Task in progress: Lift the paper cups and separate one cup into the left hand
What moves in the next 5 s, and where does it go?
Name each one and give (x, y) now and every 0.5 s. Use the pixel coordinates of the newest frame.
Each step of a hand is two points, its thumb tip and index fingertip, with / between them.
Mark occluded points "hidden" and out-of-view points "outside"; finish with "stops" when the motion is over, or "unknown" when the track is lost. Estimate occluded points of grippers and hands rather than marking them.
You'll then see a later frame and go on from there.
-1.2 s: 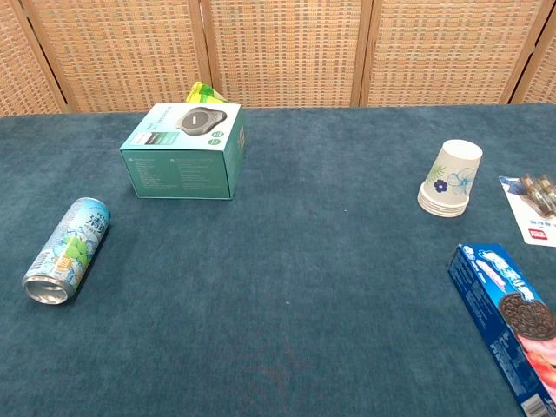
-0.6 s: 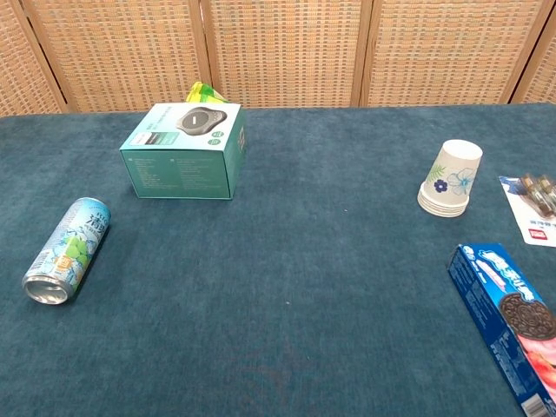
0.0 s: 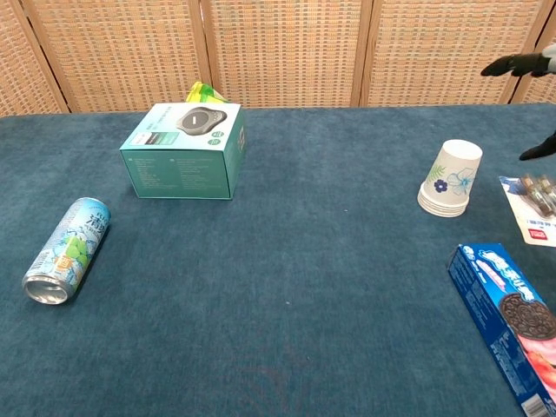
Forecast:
stack of floral paper cups: (450, 178) (450, 178) (450, 178) (441, 170) (371, 135) (316, 123) (279, 119) (286, 116) (292, 110) (297, 104) (304, 102)
single floral paper cup: (448, 182) (448, 182) (448, 182) (439, 174) (367, 140) (311, 128) (273, 123) (279, 120) (285, 114) (290, 107) (296, 105)
left robot hand: outside outside outside outside outside outside (154, 142)/(174, 54) (228, 131)/(242, 71) (247, 113)/(260, 78) (252, 95)/(265, 79) (258, 93)/(270, 79)
right robot hand: (520, 158)/(482, 74) (488, 182)/(456, 129) (467, 183)/(445, 144) (448, 171)/(437, 137) (387, 125)/(380, 88) (331, 107)/(334, 79) (291, 99)/(304, 81) (300, 95)/(314, 76) (307, 91)/(322, 72) (315, 88)/(330, 69) (322, 86)/(337, 67)

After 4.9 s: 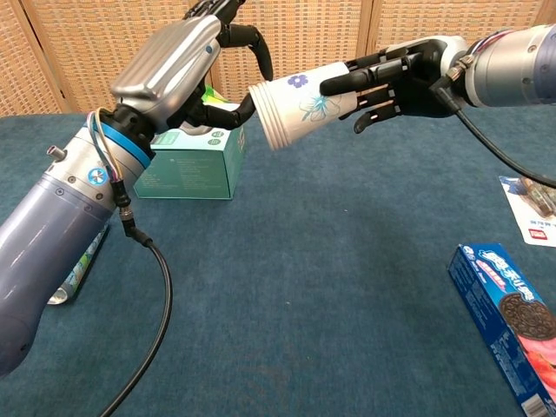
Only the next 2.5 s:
stack of floral paper cups: (302, 103) (308, 98) (354, 83) (397, 108) (450, 154) (443, 189)
single floral paper cup: (295, 106) (298, 102) (208, 114) (175, 142) (158, 199) (174, 216)
left robot hand: (258, 94)/(270, 80) (259, 91)/(270, 76) (198, 84)/(208, 77) (174, 112)/(184, 106) (165, 170)/(177, 151) (162, 186)/(196, 97)
right robot hand: (321, 88)/(335, 69) (328, 77)/(342, 59) (372, 64)/(387, 47) (412, 96)/(418, 68) (471, 146)/(457, 101) (502, 164)/(461, 80)

